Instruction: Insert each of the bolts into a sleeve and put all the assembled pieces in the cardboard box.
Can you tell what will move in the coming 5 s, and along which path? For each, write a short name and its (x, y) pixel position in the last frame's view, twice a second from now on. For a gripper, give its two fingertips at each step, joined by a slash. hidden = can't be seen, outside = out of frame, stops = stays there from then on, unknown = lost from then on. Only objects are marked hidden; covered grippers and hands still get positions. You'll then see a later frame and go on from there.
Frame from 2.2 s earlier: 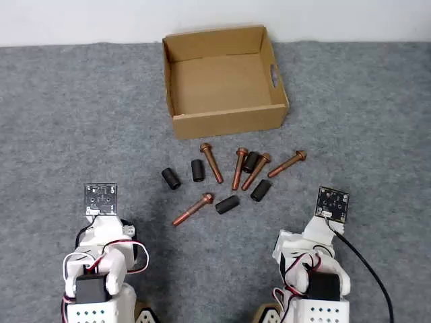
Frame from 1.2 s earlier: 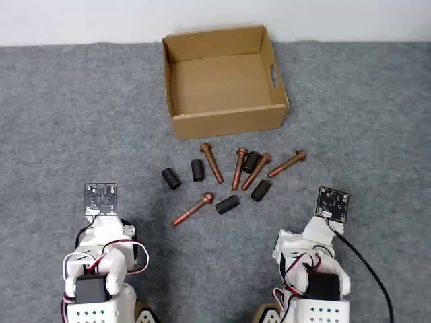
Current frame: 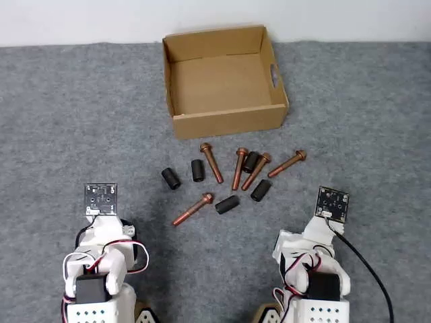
black sleeve: (261, 190) (261, 190) (261, 190) hidden hidden hidden (261, 191) hidden hidden hidden (322, 216)
left gripper: (120, 227)/(125, 227) (120, 227)/(125, 227) (120, 227)/(125, 227) (120, 227)/(125, 227) (120, 227)/(125, 227) (120, 227)/(125, 227) (120, 227)/(125, 227) (120, 227)/(125, 227) (120, 227)/(125, 227) (122, 227)/(128, 227) (130, 217)/(136, 218)
right gripper: (296, 239)/(302, 240) (290, 212)/(296, 213) (297, 178)/(304, 178) (269, 188)/(278, 190) (255, 188)/(271, 193) (252, 187)/(269, 194) (255, 188)/(268, 195) (265, 194)/(276, 200) (275, 201)/(288, 207) (303, 213)/(316, 220) (312, 212)/(328, 221)

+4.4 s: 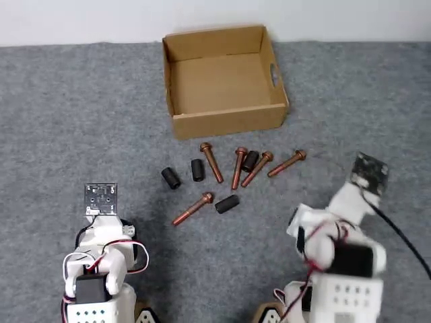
black sleeve: hidden (322, 216) (323, 218) (323, 218) (323, 218) (323, 218) (323, 218) (325, 219) (306, 215) (258, 210) (225, 215)
copper bolt: (194, 209) (194, 209) (194, 209) (194, 209) (194, 209) (194, 209) (194, 209) hidden hidden (177, 179) (184, 185)
left gripper: (120, 227)/(125, 227) (133, 223)/(138, 224) (121, 195)/(127, 196) (149, 190)/(157, 192) (170, 188)/(181, 194) (181, 193)/(194, 205) (193, 199)/(207, 216) (189, 192)/(199, 202) (180, 181)/(189, 185) (169, 171)/(183, 173) (171, 175)/(187, 177)
right gripper: (301, 213)/(313, 219) (311, 211)/(327, 220) (313, 213)/(329, 223) (313, 213)/(329, 223) (313, 213)/(329, 223) (313, 213)/(329, 223) (313, 213)/(329, 223) (314, 215)/(330, 224) (295, 213)/(312, 219) (248, 213)/(265, 212) (218, 220)/(234, 214)

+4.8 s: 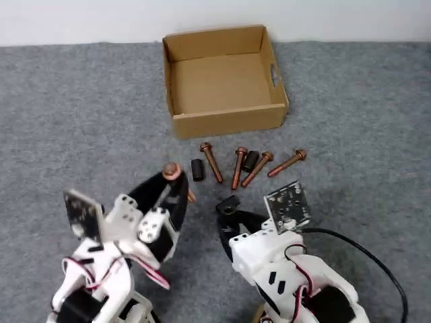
black sleeve: (228, 213) (221, 219) (213, 224) (218, 219) (224, 214) (237, 199) (252, 151) (246, 92) (237, 69) hidden hidden
copper bolt: (180, 183) (189, 189) (199, 194) (209, 199) (220, 204) (237, 195) (252, 149) (246, 92) (236, 77) (234, 94) hidden
left gripper: (166, 173)/(183, 174) (177, 178)/(193, 180) (188, 184)/(203, 186) (179, 184)/(195, 188) (171, 185)/(187, 190) (146, 187)/(159, 190) (118, 193)/(123, 193) (119, 198)/(124, 199) stops
right gripper: (221, 218)/(237, 213) (213, 223)/(228, 214) (205, 229)/(220, 215) (210, 222)/(226, 209) (215, 215)/(232, 203) (228, 198)/(247, 191) (242, 151)/(261, 150) (237, 94)/(253, 93) (229, 79)/(244, 76) (228, 97)/(242, 94) (228, 108)/(244, 104)

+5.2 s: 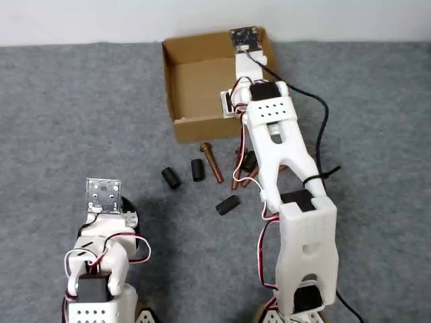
black sleeve: (250, 161) (250, 161) (250, 161) (250, 161) (250, 161) (253, 162) (257, 163) (256, 161) hidden hidden (315, 205)
copper bolt: (258, 169) (258, 169) (258, 169) (258, 169) (258, 169) (261, 173) (266, 177) stops
copper bolt: (288, 164) hidden (288, 164) (288, 164) (288, 164) (289, 167) (293, 171) stops
left gripper: (119, 198)/(124, 199) (119, 198)/(124, 199) (119, 198)/(124, 199) (119, 198)/(124, 199) (119, 198)/(124, 199) (119, 198)/(124, 199) (119, 198)/(124, 199) (119, 198)/(124, 199) (119, 198)/(124, 199) (132, 199)/(138, 200) (148, 190)/(154, 192)
right gripper: (228, 110)/(246, 106) (240, 118)/(259, 118) (239, 145)/(259, 146) (240, 154)/(259, 158) (241, 159)/(260, 163) (246, 160)/(262, 164) (250, 162)/(264, 166) (249, 160)/(263, 164) (261, 149)/(275, 153) (289, 189)/(303, 194) (302, 203)/(318, 210)

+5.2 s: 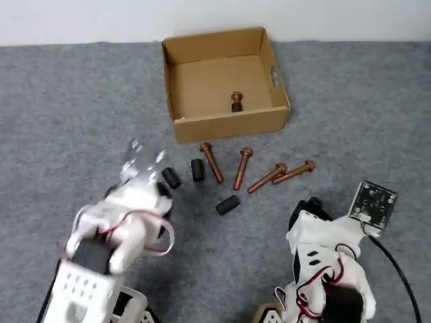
black sleeve: (315, 205) (314, 207) (314, 207) (307, 207) (307, 207) (307, 207) (307, 207) (286, 212) (259, 219) (234, 224) (220, 220)
copper bolt: (242, 168) (242, 168) (242, 168) (242, 168) (239, 168) (262, 144) hidden hidden hidden (196, 198) (197, 189)
left gripper: (155, 184)/(162, 186) (209, 167)/(220, 171) (232, 151)/(249, 158) (235, 159)/(251, 165) (236, 161)/(244, 164) (260, 136)/(270, 141) (264, 133)/(274, 138) (240, 153)/(251, 158) (212, 178)/(223, 182) (188, 195)/(201, 198) (187, 181)/(201, 178)
right gripper: (303, 203)/(321, 209) (302, 205)/(320, 211) (302, 205)/(320, 211) (296, 205)/(314, 211) (296, 205)/(314, 211) (296, 205)/(314, 211) (296, 205)/(314, 211) (275, 213)/(293, 215) (249, 222)/(266, 220) (226, 229)/(242, 223) (212, 225)/(228, 216)

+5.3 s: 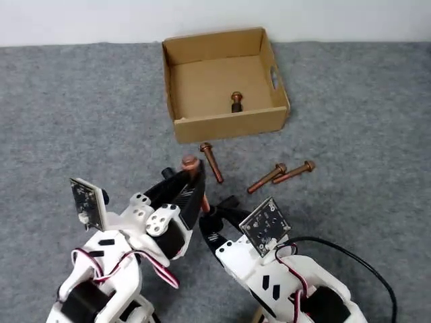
black sleeve: (211, 218) (212, 220) (212, 223) (213, 225) (243, 213) (272, 202) (274, 165) (259, 98) hidden hidden hidden
copper bolt: (197, 183) (203, 196) (209, 209) (215, 221) (244, 209) (272, 198) (274, 163) (255, 98) (231, 103) (216, 106) hidden
left gripper: (187, 172)/(201, 166) (188, 181)/(205, 179) (189, 189)/(208, 193) (191, 197)/(211, 207) (166, 197)/(180, 203) (141, 197)/(148, 199) (127, 201)/(132, 201) (124, 205)/(130, 205) (122, 205)/(127, 206) stops
right gripper: (203, 222)/(220, 211) (204, 225)/(220, 212) (204, 227)/(220, 212) (205, 229)/(221, 213) (233, 214)/(251, 205) (261, 199)/(282, 198) (262, 164)/(284, 164) (244, 101)/(263, 99) (222, 107)/(239, 103) (209, 113)/(226, 108) (209, 118)/(228, 112)

